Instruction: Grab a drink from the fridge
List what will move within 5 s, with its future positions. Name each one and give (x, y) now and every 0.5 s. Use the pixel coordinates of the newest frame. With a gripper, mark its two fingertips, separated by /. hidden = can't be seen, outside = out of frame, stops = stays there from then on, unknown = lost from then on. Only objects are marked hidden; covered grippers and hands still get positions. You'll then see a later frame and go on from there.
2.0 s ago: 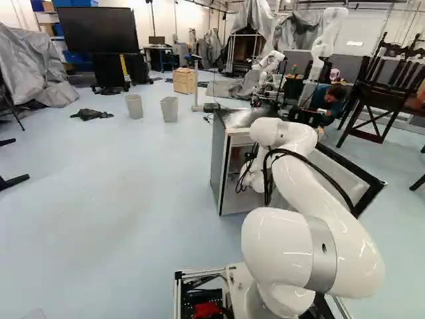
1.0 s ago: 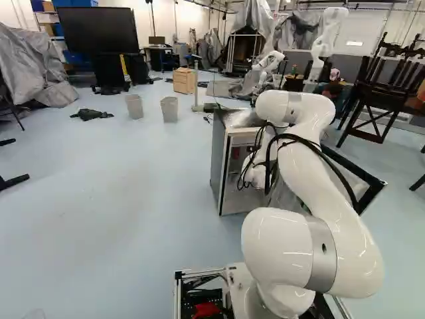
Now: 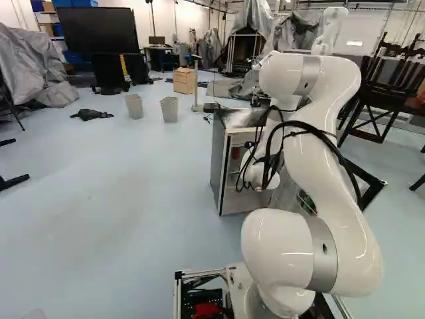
robot's right gripper: (247, 158)/(254, 159) (246, 158)/(254, 159) (248, 152)/(256, 152) (250, 140)/(259, 141) (251, 133)/(260, 134) (251, 131)/(260, 132) (250, 130)/(259, 130) (250, 127)/(259, 128) (250, 124)/(259, 125) (250, 120)/(259, 121) (249, 117)/(258, 117)

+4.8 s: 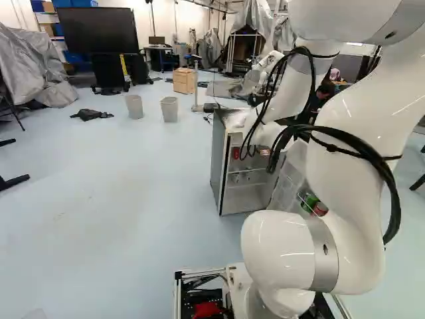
robot's right gripper: (249, 118)/(258, 118) (248, 116)/(257, 116) (249, 114)/(258, 114) (249, 114)/(257, 114) (249, 115)/(257, 116) (245, 116)/(261, 116) (244, 118)/(268, 119) (253, 117)/(278, 119) (268, 123)/(294, 127) (281, 126)/(309, 133) (293, 123)/(322, 132)

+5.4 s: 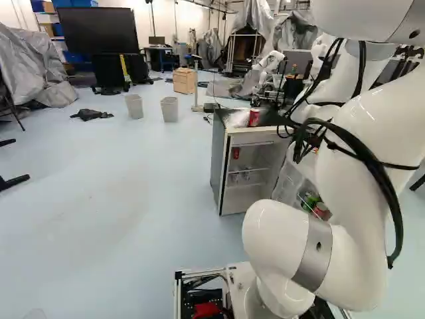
robot's right gripper: (302, 122)/(332, 132) (314, 125)/(343, 138) (323, 127)/(352, 143) (330, 129)/(356, 149) (333, 135)/(357, 156) (336, 139)/(358, 161) (335, 140)/(355, 162) (331, 144)/(351, 166) (331, 146)/(350, 168) (327, 148)/(346, 171) (324, 151)/(343, 174)

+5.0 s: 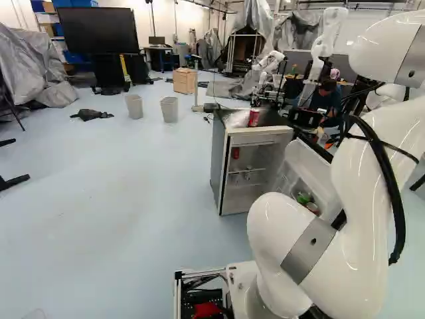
black mini fridge door: (311, 196) (305, 198) (294, 199) (280, 197) (270, 191) (266, 187) (262, 184) (260, 181) stops
robot's right gripper: (324, 151)/(343, 174) (319, 152)/(338, 176) (311, 151)/(330, 174) (303, 148)/(322, 171) (298, 151)/(318, 174) (300, 163)/(327, 185) (304, 175)/(339, 193) (305, 182)/(343, 191) (303, 181)/(338, 179) (292, 174)/(321, 166) (280, 168)/(306, 158)

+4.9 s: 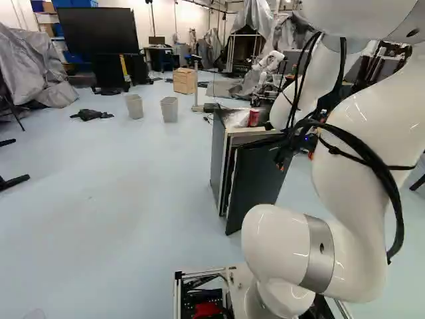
robot's right gripper: (282, 169)/(309, 159) (275, 165)/(300, 155) (272, 163)/(295, 152) (268, 159)/(290, 149) (266, 156)/(287, 145) (264, 153)/(284, 143) (262, 151)/(282, 140) (260, 149)/(280, 139) (260, 149)/(280, 138) (262, 154)/(283, 143) (260, 155)/(282, 145)

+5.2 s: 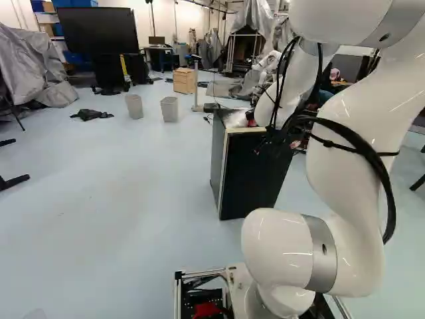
robot's right gripper: (257, 153)/(279, 143) (250, 145)/(273, 136) (245, 135)/(270, 128) (242, 121)/(268, 117) (243, 110)/(270, 110) (243, 114)/(269, 115) (241, 115)/(266, 117) (240, 115)/(264, 117) (241, 116)/(264, 118) (243, 115)/(265, 116) (249, 114)/(258, 114)

